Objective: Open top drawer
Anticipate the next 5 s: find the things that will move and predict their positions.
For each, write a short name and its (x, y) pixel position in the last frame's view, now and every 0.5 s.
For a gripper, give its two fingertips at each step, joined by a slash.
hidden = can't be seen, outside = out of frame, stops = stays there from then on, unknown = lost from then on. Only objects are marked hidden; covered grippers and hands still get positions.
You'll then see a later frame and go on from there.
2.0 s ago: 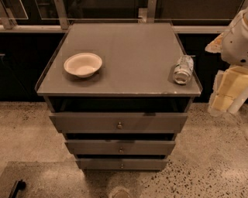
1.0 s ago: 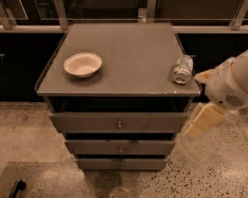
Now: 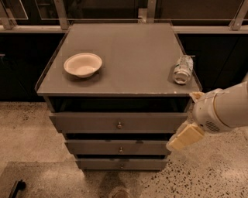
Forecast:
robot gripper with yellow fingers: (190, 94)/(168, 148) (186, 102)/(162, 152) (182, 107)/(160, 144) (173, 118)/(166, 131) (169, 123)/(168, 125) (164, 115)/(163, 117) (162, 111)/(160, 114) (159, 108)/(158, 110) (157, 104)/(156, 106) (156, 104)/(154, 106) (154, 104)/(153, 106)

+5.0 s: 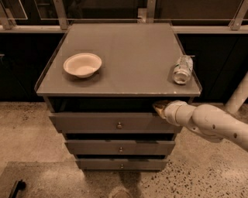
gray top drawer: (119, 116) (119, 117) (119, 119) (120, 121) (119, 123) (119, 125) (119, 125) (119, 127) (119, 130) (119, 132) (118, 137)
robot gripper with yellow fingers: (154, 104)/(153, 106) (153, 105)/(152, 107) (153, 108)/(152, 110) (154, 112)/(153, 114) (156, 111)/(154, 114) (156, 110)/(155, 113) (158, 114)/(156, 116) (159, 118)/(158, 120) (158, 122)/(157, 124) (158, 127)/(157, 130) (160, 137)/(158, 139)

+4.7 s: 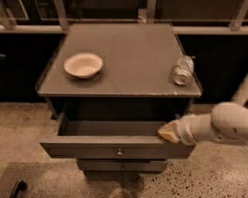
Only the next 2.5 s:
gray top drawer: (119, 133) (118, 137) (118, 139) stops
robot gripper with yellow fingers: (159, 130)/(158, 132) (160, 139)/(159, 142) (163, 147)/(162, 150) (174, 150)/(173, 153) (177, 151)/(176, 155) (176, 152)/(175, 155)

